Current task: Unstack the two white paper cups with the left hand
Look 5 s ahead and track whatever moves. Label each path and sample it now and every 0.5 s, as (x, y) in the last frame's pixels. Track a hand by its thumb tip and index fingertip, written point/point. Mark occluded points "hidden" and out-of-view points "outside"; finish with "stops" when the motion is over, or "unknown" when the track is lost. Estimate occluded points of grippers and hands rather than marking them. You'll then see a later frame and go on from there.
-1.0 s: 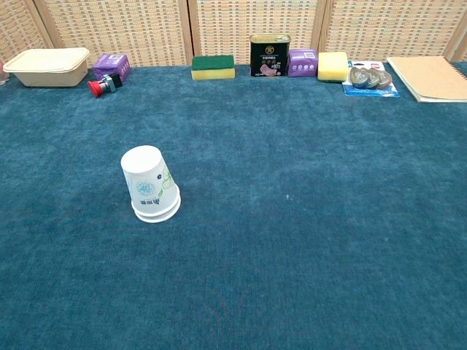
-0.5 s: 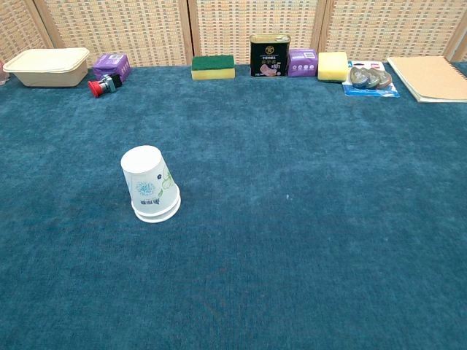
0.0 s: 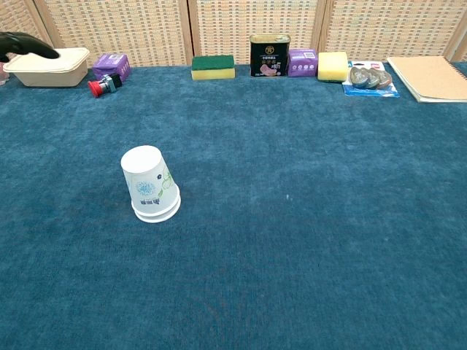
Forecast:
white paper cup with blue flower print: (150, 181) (150, 181) (149, 181) (148, 182) (144, 171) (107, 114) (71, 120) (74, 155) (92, 172) (102, 175) (105, 178)
left five-fingered robot hand: (0, 128)/(59, 56) (91, 180)/(147, 111) (116, 182)/(156, 134) (128, 180)/(154, 149) (123, 168)/(147, 136) (78, 108)/(105, 71) (37, 113)/(66, 78) (45, 150)/(71, 118) (68, 168)/(92, 138) (76, 166)/(109, 118) (75, 160)/(120, 86)

